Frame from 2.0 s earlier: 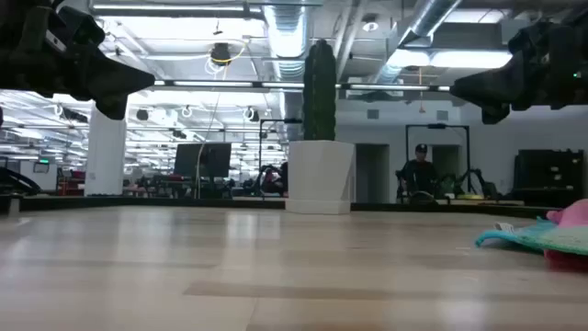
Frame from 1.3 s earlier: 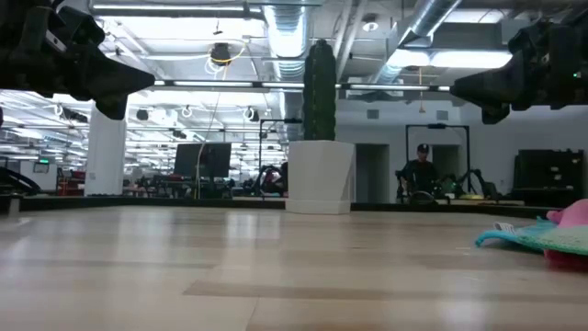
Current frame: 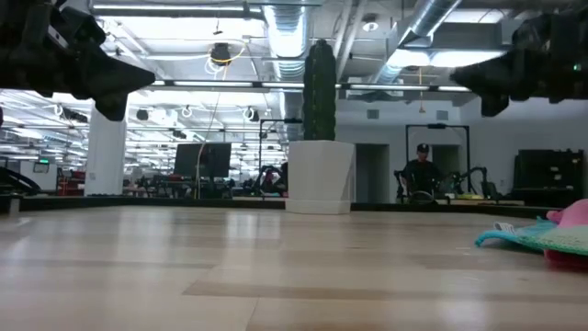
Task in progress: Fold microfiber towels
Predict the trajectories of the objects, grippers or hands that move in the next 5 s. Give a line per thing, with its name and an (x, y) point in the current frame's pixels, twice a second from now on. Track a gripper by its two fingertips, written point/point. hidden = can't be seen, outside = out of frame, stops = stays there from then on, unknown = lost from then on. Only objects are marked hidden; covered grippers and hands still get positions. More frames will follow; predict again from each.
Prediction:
light green microfiber towel: (568, 240) (568, 240) (568, 240) (568, 240) (568, 240) (568, 240) (568, 240) (568, 240) (568, 240) (568, 240) (558, 219)
robot's left gripper: (155, 80)/(155, 80) (161, 70)/(161, 70) (154, 18)/(153, 15) outside (275, 10)/outside (349, 65)/(351, 31) (419, 110)/(436, 75) (406, 112)/(416, 76) outside outside outside
robot's right gripper: (454, 69)/(448, 77) (459, 37)/(453, 50) (457, 31)/(453, 44) (441, 26)/(441, 35) (524, 112)/(525, 116) (560, 105)/(558, 112) outside/(583, 115) outside outside outside outside

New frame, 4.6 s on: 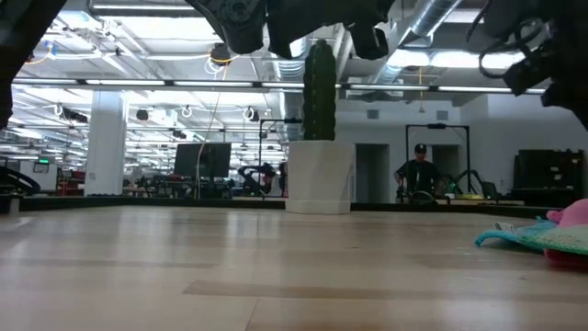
light green microfiber towel: (568, 240) (556, 214) (543, 187) (531, 161) (455, 198) (459, 206) (461, 209) (463, 212) stops
robot's left gripper: outside outside outside outside outside (380, 40)/(384, 24) (368, 99)/(389, 60) (364, 141)/(396, 101) (374, 15)/outside outside outside
robot's right gripper: outside outside outside (455, 99)/(455, 100) (371, 145)/(372, 146) (389, 166)/(390, 167) (400, 171)/(403, 173) (412, 159)/(414, 166) (422, 135)/(421, 142) (358, 140)/(359, 144) (378, 111)/(380, 118)

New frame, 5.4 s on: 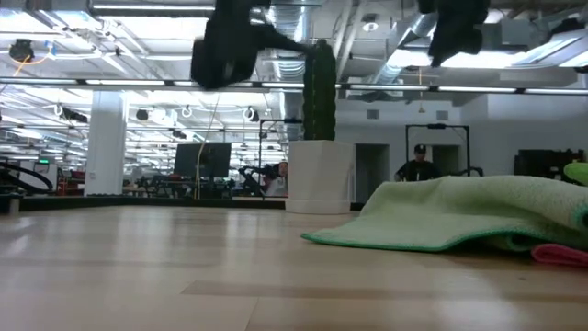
light green microfiber towel: (464, 213) (464, 213) (464, 213) (465, 214) (464, 214) (420, 224) (381, 239) (383, 240) stops
robot's left gripper: (323, 68)/(350, 3) (289, 202)/(331, 170) (308, 233)/(358, 210) (311, 247)/(334, 238) (316, 247)/(317, 246) (173, 132)/(173, 132) (127, 124)/(127, 124) (131, 126)/(131, 126) (138, 126)/(138, 126) (145, 126)/(145, 126) (146, 125)/(146, 125)
robot's right gripper: (431, 55)/(434, 66) (444, 43)/(447, 56) (445, 44)/(448, 56) (445, 44)/(448, 56) (445, 45)/(448, 56) (409, 68)/(410, 77) (362, 146)/(358, 147) (349, 193)/(342, 190) (356, 162)/(350, 162) (366, 196)/(362, 196) (356, 223)/(350, 220)

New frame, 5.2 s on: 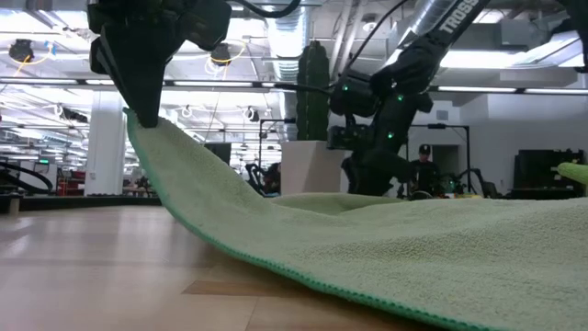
light green microfiber towel: (386, 241) (381, 232) (320, 190) (275, 175) (271, 179) (270, 176) (268, 185) (266, 196) (264, 204) (262, 211) (273, 217)
robot's left gripper: (146, 125)/(146, 125) (141, 122)/(141, 122) (121, 58)/(121, 58) (146, 77)/(146, 77) (157, 84)/(157, 84) (142, 88)/(142, 88) (132, 108)/(132, 108) (128, 119)/(128, 119) (126, 116)/(126, 116) (134, 113)/(131, 106) (133, 133)/(129, 126)
robot's right gripper: (357, 227)/(353, 224) (365, 196)/(364, 196) (384, 93)/(384, 93) (387, 113)/(388, 113) (381, 117)/(382, 117) (393, 119)/(393, 119) (418, 143)/(417, 143) (424, 140)/(423, 140) (446, 160)/(442, 160) (454, 155)/(444, 157) (455, 153)/(442, 156)

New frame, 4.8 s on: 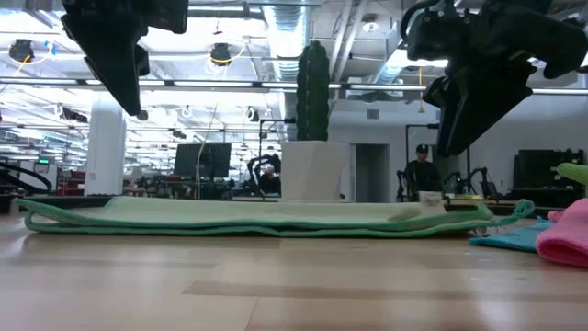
light green microfiber towel: (273, 217) (273, 217) (273, 217) (275, 218) (277, 218) (276, 218) (277, 218) (277, 216) (254, 213) (230, 210) (212, 208)
robot's left gripper: (134, 116)/(131, 109) (134, 157)/(130, 153) (205, 152)/(209, 150) (187, 197)/(193, 197) (175, 214)/(180, 214) (185, 207)/(191, 207) (189, 206)/(195, 205) (206, 197)/(213, 194) (213, 192)/(220, 189) stops
robot's right gripper: (454, 154)/(441, 156) (426, 156)/(423, 159) (377, 182)/(376, 184) (399, 214)/(399, 215) (400, 208)/(401, 209) (401, 212)/(401, 212) (405, 222)/(405, 222) (388, 188)/(388, 188) (326, 173)/(327, 175) (275, 173)/(277, 174) (258, 157)/(260, 159)

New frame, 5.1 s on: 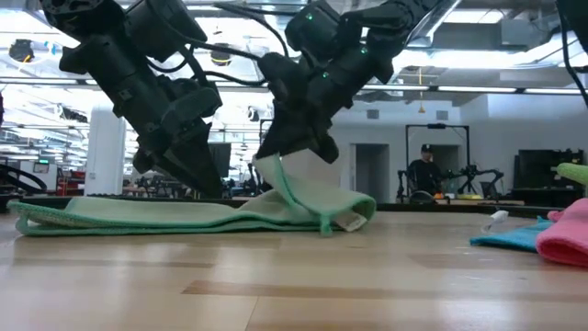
light green microfiber towel: (210, 208) (193, 211) (184, 210) (183, 210) (183, 211) (182, 211) stops
robot's left gripper: (213, 193)/(219, 189) (210, 197)/(217, 193) (209, 198)/(215, 195) (203, 190)/(209, 183) (218, 157)/(225, 152) (214, 202)/(221, 200) (205, 202)/(212, 200) (215, 179)/(223, 178) (203, 213)/(211, 213) (219, 178)/(227, 175) (236, 205)/(243, 201)
robot's right gripper: (256, 158)/(259, 160) (242, 168)/(245, 171) (228, 168)/(231, 171) (220, 162)/(230, 176) (250, 125)/(261, 143) (290, 181)/(299, 193) (281, 176)/(290, 188) (264, 164)/(272, 171) (261, 206)/(270, 211) (274, 155)/(281, 163) (276, 214)/(284, 221)

